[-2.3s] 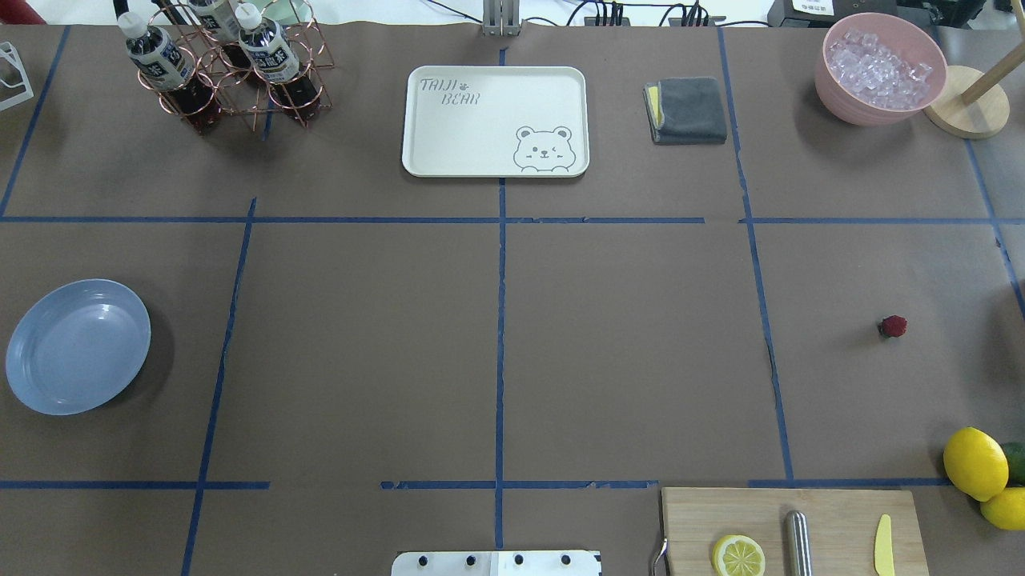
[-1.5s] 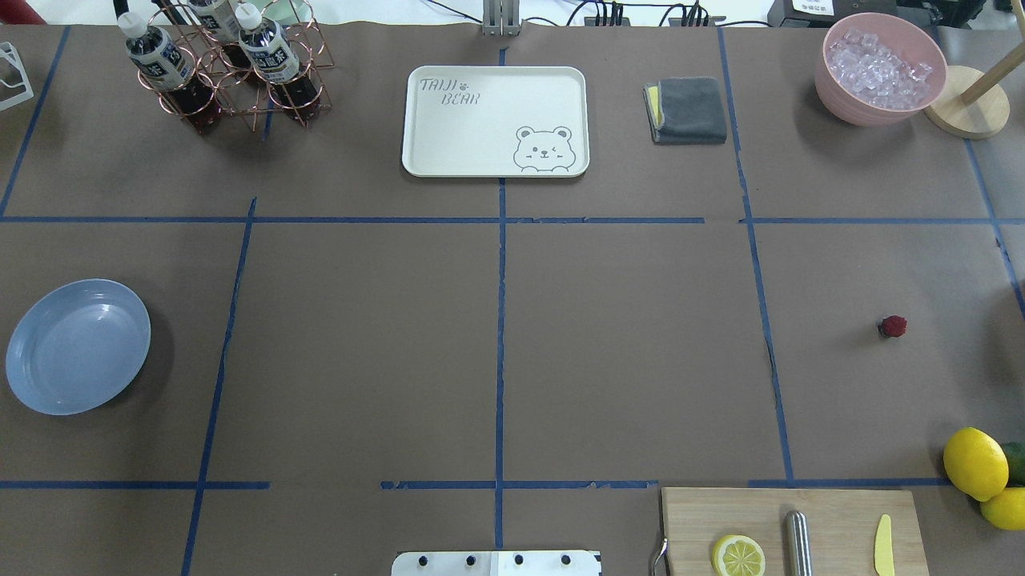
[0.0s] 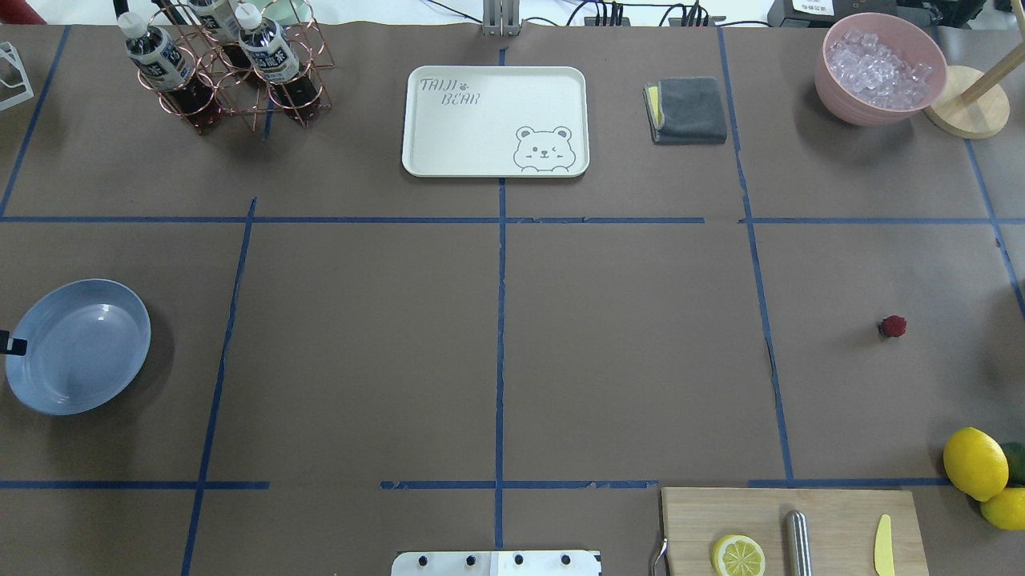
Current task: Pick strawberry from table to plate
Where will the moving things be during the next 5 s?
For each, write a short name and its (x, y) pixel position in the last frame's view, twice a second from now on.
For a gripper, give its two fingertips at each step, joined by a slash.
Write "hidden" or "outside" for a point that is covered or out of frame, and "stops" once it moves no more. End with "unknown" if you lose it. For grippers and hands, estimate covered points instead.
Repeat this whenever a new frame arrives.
blue plate: (79, 346) (79, 346) (79, 346) (80, 348) (81, 350) (88, 353) (125, 241) (236, 192) (335, 224) (420, 285) (491, 338)
robot's left gripper: outside/(17, 344) outside/(26, 348) outside/(24, 350) (9, 351)/(25, 351) (17, 350)/(25, 349) (19, 342)/(23, 342) (37, 252)/(41, 252) (157, 189)/(160, 187) (340, 283)/(343, 281) (412, 344)/(415, 342) (420, 365)/(430, 358)
robot's right gripper: outside outside outside outside outside outside outside (1023, 190)/outside (964, 194)/outside (922, 202)/(985, 207) (920, 205)/(983, 209)

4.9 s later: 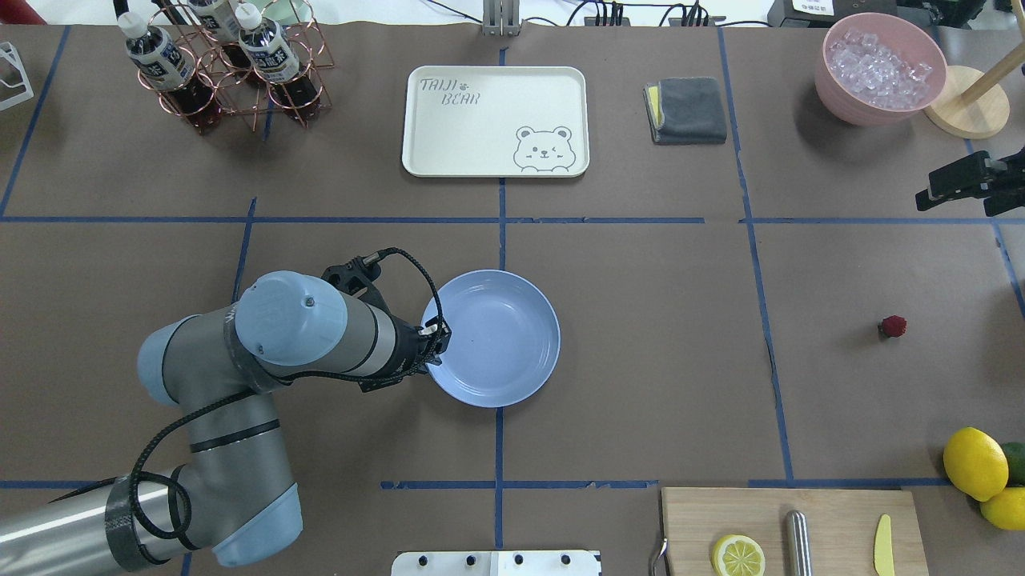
red strawberry: (892, 326) (892, 326) (892, 326) (892, 326) (892, 326) (892, 326) (891, 326) (884, 319) (877, 313) (794, 262) (697, 253)
robot's left gripper: (423, 363)/(429, 359) (396, 344)/(443, 313) (334, 260)/(394, 226) (318, 244)/(378, 209) (317, 243)/(377, 209) (317, 242)/(377, 208) (317, 242)/(377, 208) (318, 242)/(378, 207) (308, 225)/(368, 189) (255, 185)/(323, 163) (165, 159)/(237, 154)
robot's right gripper: (920, 204)/(983, 209) (917, 232)/(980, 235) (900, 274)/(962, 273) (885, 302)/(941, 300) (870, 315)/(923, 312) (865, 319)/(910, 317) (871, 320)/(903, 319) (878, 320)/(895, 319) (868, 307)/(885, 306) (788, 247)/(807, 247) (632, 255)/(653, 256)

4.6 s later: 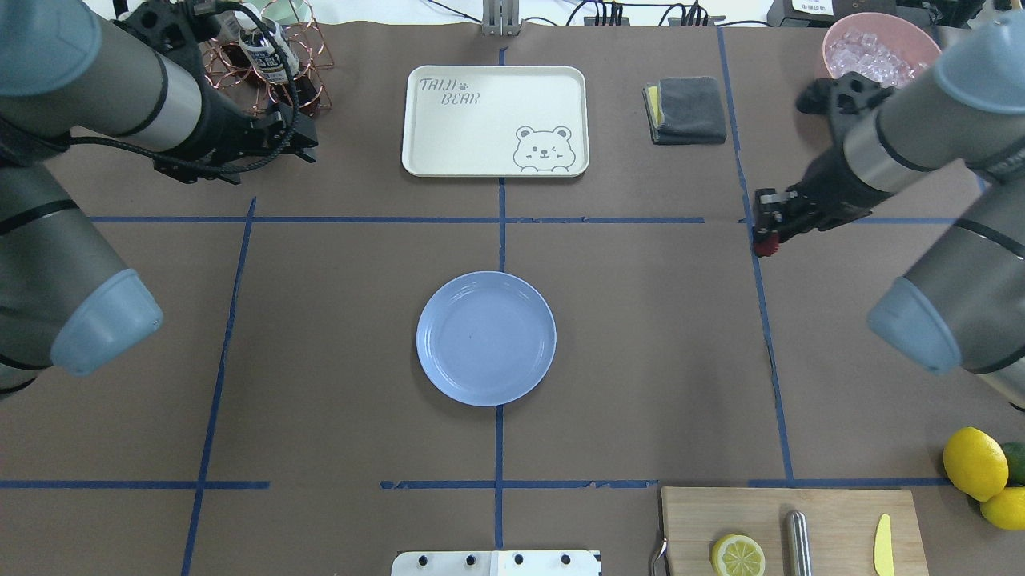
red strawberry: (766, 245) (669, 256) (564, 308) (502, 342) (495, 340) (490, 337) stops
robot's left gripper: (233, 172)/(302, 155) (137, 158)/(209, 159) (27, 133)/(102, 152) outside/(70, 149) outside/(64, 151) outside/(63, 152) outside/(63, 152) outside/(63, 152) outside/(38, 158) outside outside
robot's right gripper: (744, 236)/(764, 236) (594, 271)/(615, 272) (513, 320)/(534, 320) (489, 337)/(508, 336) (482, 333)/(502, 333) (476, 327)/(495, 327) (475, 327)/(495, 326) (453, 317)/(512, 317) (517, 263)/(584, 257) (699, 215)/(765, 202) (968, 220)/outside

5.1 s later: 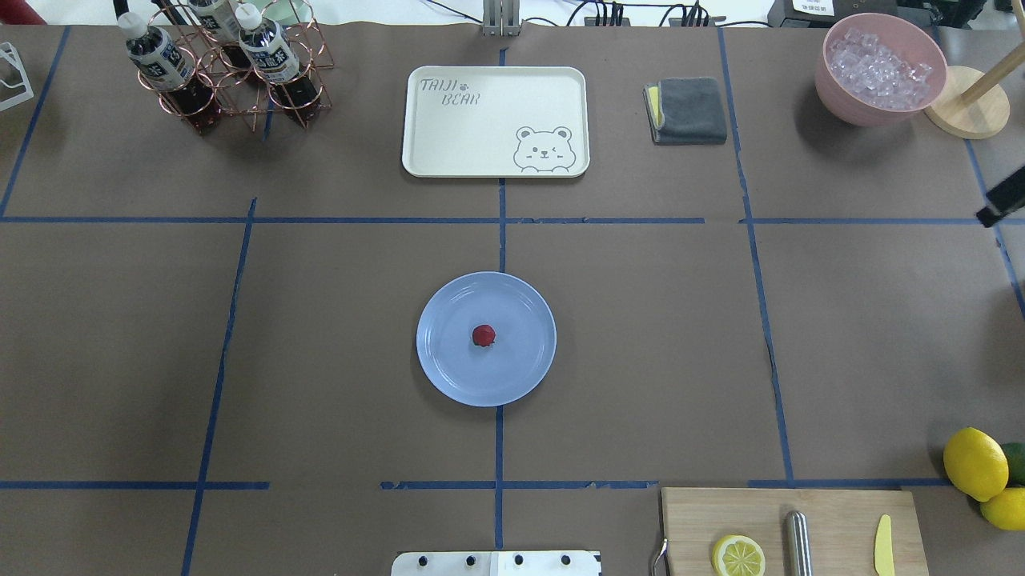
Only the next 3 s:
robot's right gripper: (999, 226)/outside outside outside outside outside stops

